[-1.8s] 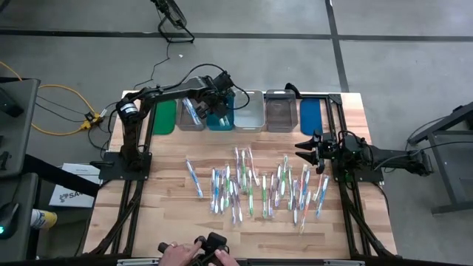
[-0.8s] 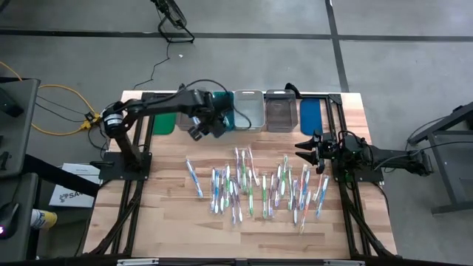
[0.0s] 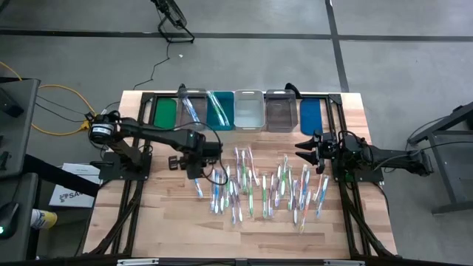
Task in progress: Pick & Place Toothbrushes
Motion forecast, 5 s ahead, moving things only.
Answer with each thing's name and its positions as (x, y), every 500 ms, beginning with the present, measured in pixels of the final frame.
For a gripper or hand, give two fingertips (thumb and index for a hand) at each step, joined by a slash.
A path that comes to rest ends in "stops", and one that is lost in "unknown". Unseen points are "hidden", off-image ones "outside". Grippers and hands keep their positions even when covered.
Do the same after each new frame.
blue wrapped toothbrush: (194, 178) (194, 178) (194, 179) (194, 176) (200, 154) (213, 120) (205, 109) (197, 99) (193, 106) (191, 110) (191, 110)
hand on the left: outside outside outside outside outside outside outside (146, 247)/(155, 236) (145, 246)/(156, 235) (146, 246)/(159, 235) (149, 258)/(161, 249)
hand on the right: outside outside outside outside outside outside outside (169, 252)/(177, 235) (172, 245)/(180, 230) (174, 248)/(181, 232) (175, 262)/(181, 254)
robot's left gripper: (198, 168)/(191, 169) (195, 173)/(189, 174) (194, 173)/(190, 173) (193, 170)/(193, 170) (200, 148)/(199, 148) (212, 114)/(212, 115) (212, 99)/(211, 99) (193, 93)/(192, 94) (190, 101)/(189, 102) (192, 107)/(190, 108) (196, 104)/(193, 105)

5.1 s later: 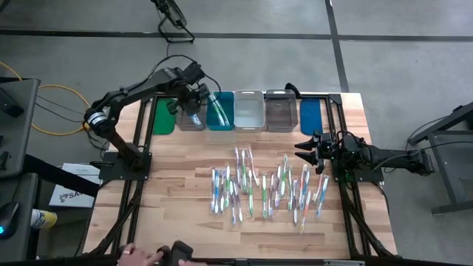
robot's left gripper: (196, 106)/(194, 108) (203, 121)/(201, 123) (214, 137)/(212, 139) (210, 140)/(208, 142) (201, 147)/(200, 150) (199, 151)/(198, 155) (196, 146)/(196, 150) (189, 145)/(189, 149) (187, 149)/(187, 152) stops

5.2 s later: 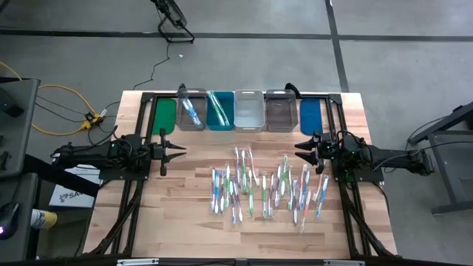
robot's right gripper: (295, 153)/(295, 147) (295, 152)/(295, 148) (299, 148)/(300, 144) (301, 144)/(305, 143) (312, 160)/(320, 162) (317, 173)/(326, 174) (317, 173)/(326, 175) (315, 176)/(323, 178) (317, 178)/(325, 180) (314, 180)/(322, 182) (313, 179)/(316, 180)

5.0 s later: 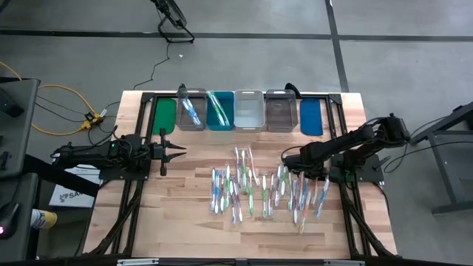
pale orange wrapped toothbrush: (316, 185) (313, 180) (305, 149) (298, 135) (290, 120) (284, 109) stops
robot's right gripper: (313, 179)/(316, 180) (315, 174)/(316, 174) (307, 142)/(308, 142) (287, 106)/(287, 105) (282, 99)/(282, 98) (282, 108)/(282, 108) (281, 107)/(285, 105) (277, 107)/(284, 104) (289, 139)/(296, 136) (299, 172)/(307, 171) (301, 184)/(309, 185)

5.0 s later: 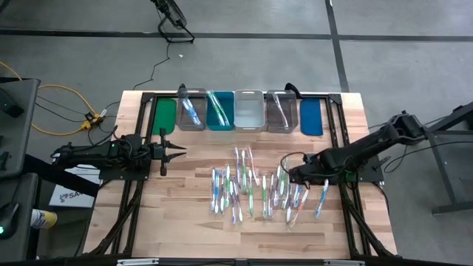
orange wrapped toothbrush: (299, 208) (299, 208) (298, 209) (306, 201) (312, 186) (304, 143) (290, 109) (279, 106) (276, 109) stops
hand on the left: outside outside outside outside outside outside (308, 262)/(319, 256) (293, 247)/(305, 233) (292, 247)/(301, 233) (301, 262)/(311, 257) outside
robot's right gripper: (301, 184)/(309, 185) (302, 200)/(310, 202) (299, 203)/(306, 205) (304, 205)/(305, 205) (313, 175)/(313, 175) (301, 132)/(301, 131) (288, 99)/(288, 99) (276, 97)/(277, 97) (276, 101)/(279, 100) (281, 111)/(287, 109) (299, 146)/(305, 145)

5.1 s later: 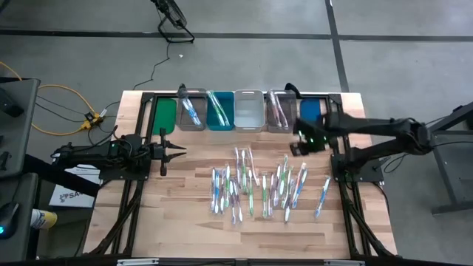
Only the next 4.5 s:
blue wrapped toothbrush: (322, 197) (322, 197) (322, 197) (322, 197) (322, 197) (319, 197) (315, 185) (297, 164) (277, 140) (274, 123)
robot's right gripper: (302, 155)/(309, 154) (308, 179)/(316, 178) (316, 188)/(324, 190) (318, 199)/(326, 201) (316, 204)/(324, 205) (318, 204)/(319, 204) (316, 193)/(316, 193) (299, 174)/(299, 174) (275, 150)/(275, 150) (272, 128)/(272, 128)

